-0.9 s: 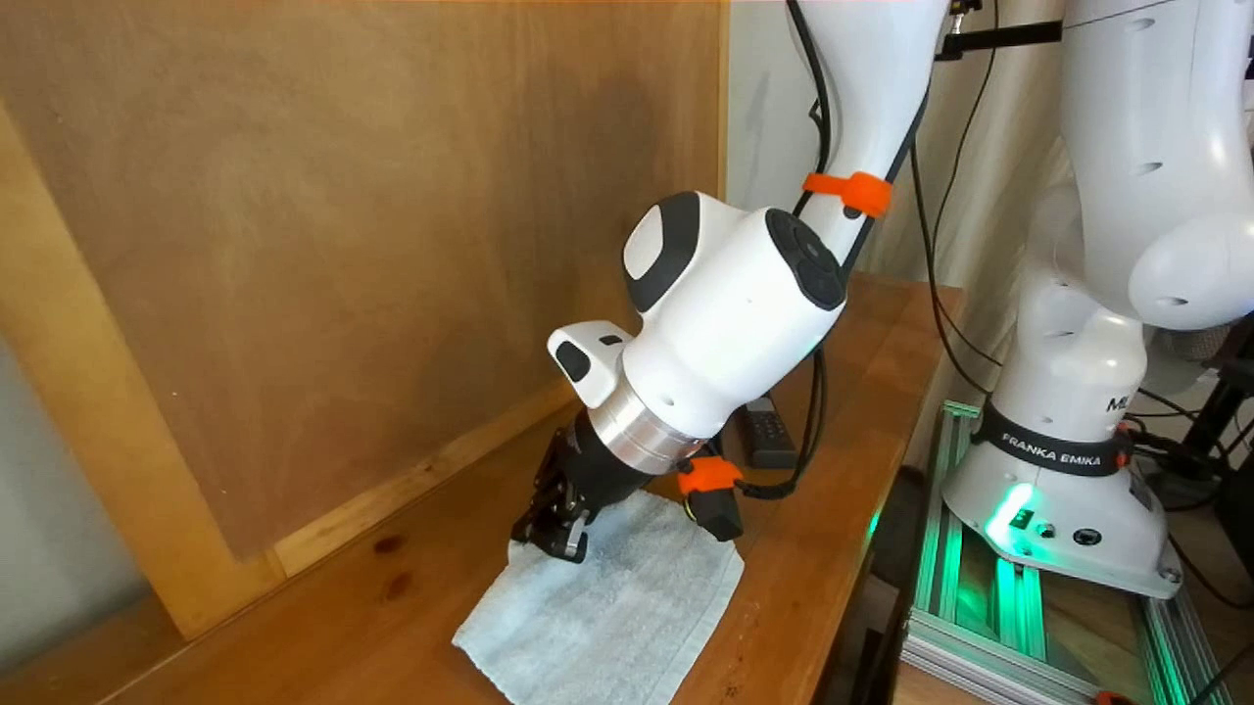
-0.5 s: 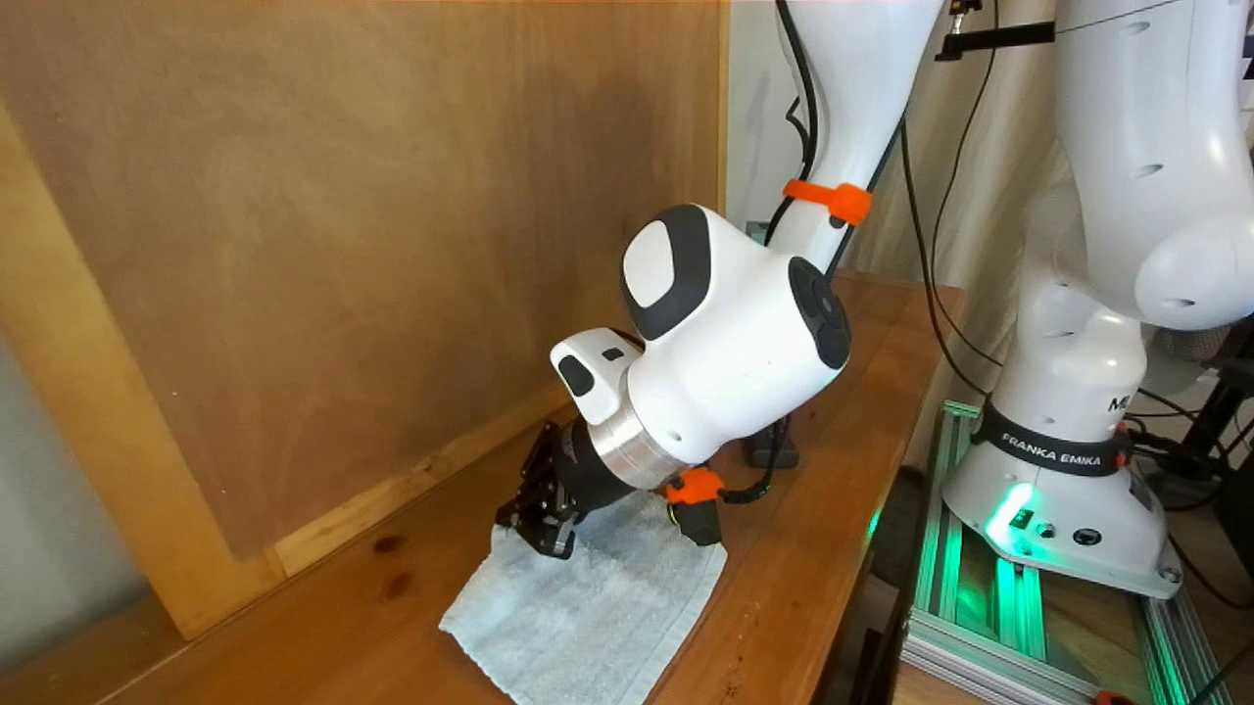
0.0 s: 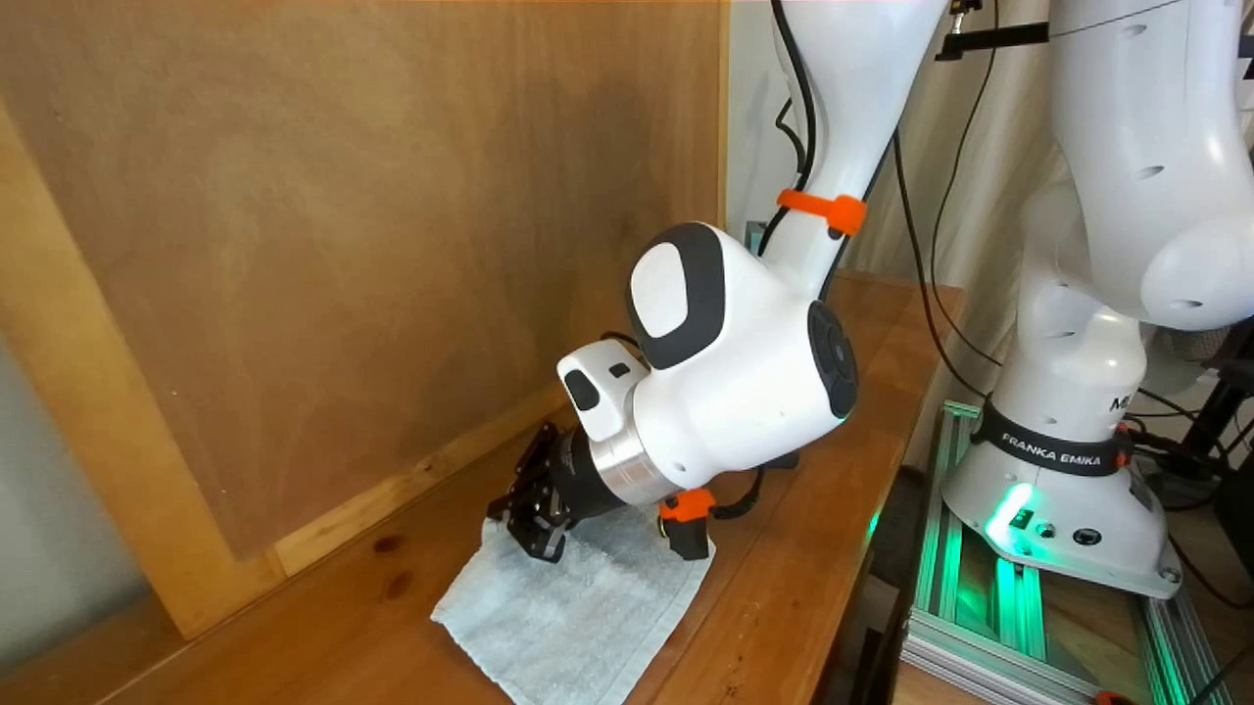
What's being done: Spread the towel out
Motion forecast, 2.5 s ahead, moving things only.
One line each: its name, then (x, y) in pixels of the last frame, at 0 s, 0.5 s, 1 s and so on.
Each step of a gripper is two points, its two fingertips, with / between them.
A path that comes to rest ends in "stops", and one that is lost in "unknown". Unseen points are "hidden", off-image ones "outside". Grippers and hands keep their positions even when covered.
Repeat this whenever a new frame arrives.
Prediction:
gripper: (495, 516)/(495, 517) (490, 546)/(490, 547) (467, 526)/(467, 527) (560, 555)/(558, 561) (653, 500)/(636, 564) (755, 447)/(744, 543)

